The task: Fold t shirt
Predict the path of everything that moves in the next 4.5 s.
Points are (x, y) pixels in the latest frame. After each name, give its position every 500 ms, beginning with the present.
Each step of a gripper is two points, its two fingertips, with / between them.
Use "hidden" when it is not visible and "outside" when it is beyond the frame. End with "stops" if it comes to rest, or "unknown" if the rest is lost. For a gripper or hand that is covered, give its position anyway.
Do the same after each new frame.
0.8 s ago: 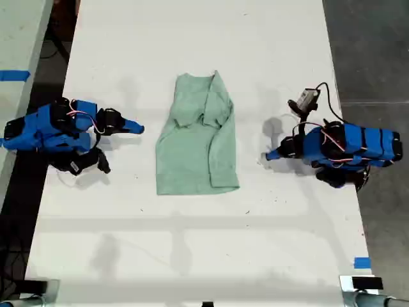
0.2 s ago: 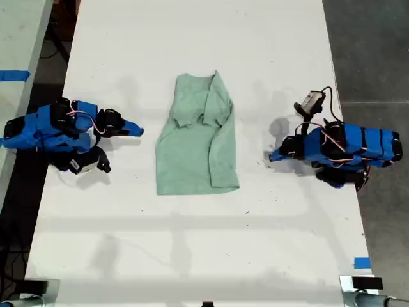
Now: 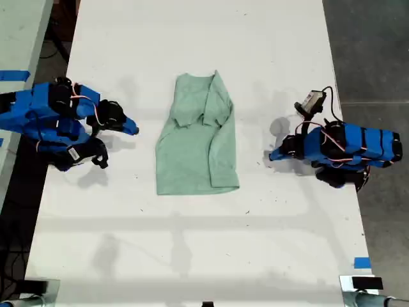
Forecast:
green t-shirt: (197, 138) (197, 138) (196, 139) (188, 140) (191, 139) (193, 138) stops
robot's left gripper: (137, 134)/(137, 134) (155, 155)/(165, 156) (156, 158)/(164, 158) (151, 154)/(151, 154) (178, 149)/(178, 149) (190, 150)/(191, 150) (193, 148)/(205, 150) (161, 110)/(161, 110) (146, 135)/(146, 135) (145, 137)/(145, 137)

